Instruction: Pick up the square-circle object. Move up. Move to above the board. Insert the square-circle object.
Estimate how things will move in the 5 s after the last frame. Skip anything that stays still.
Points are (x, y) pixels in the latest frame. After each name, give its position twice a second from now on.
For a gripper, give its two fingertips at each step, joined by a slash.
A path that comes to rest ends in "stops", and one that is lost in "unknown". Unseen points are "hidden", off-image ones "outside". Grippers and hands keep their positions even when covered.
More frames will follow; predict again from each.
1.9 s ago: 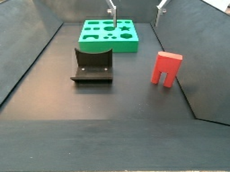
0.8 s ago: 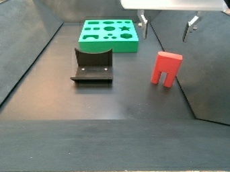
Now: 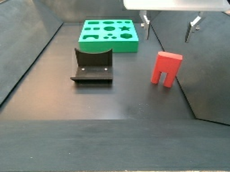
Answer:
red two-legged square-circle peg: (167, 68) (167, 68) (167, 68) (167, 68) (167, 68) (166, 68) (165, 68) (165, 68) (166, 66) (168, 58) (176, 46)
gripper: (149, 38)/(183, 41) (153, 41)/(186, 44) (151, 47)/(184, 50) (151, 53)/(182, 56) (150, 62)/(179, 66) (149, 65)/(178, 70) (149, 66)/(178, 70) (157, 67)/(170, 69) (158, 66)/(171, 68) (159, 59)/(173, 61) (166, 47)/(181, 49)

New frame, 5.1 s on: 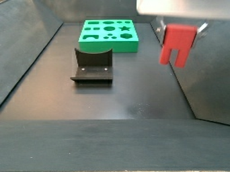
red two-legged square-circle peg: (178, 44) (193, 20) (207, 0) hidden hidden hidden hidden hidden hidden hidden (118, 0)
gripper: (169, 43)/(184, 45) (180, 23)/(199, 24) outside outside outside outside outside outside outside outside outside

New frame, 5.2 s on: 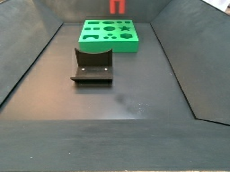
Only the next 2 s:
red two-legged square-circle peg: (118, 0) (121, 7) (123, 9) (124, 11) (124, 15)
gripper: outside (116, 7)/(124, 7) (120, 8)/(128, 8) (119, 10)/(127, 10) (119, 17)/(127, 17)

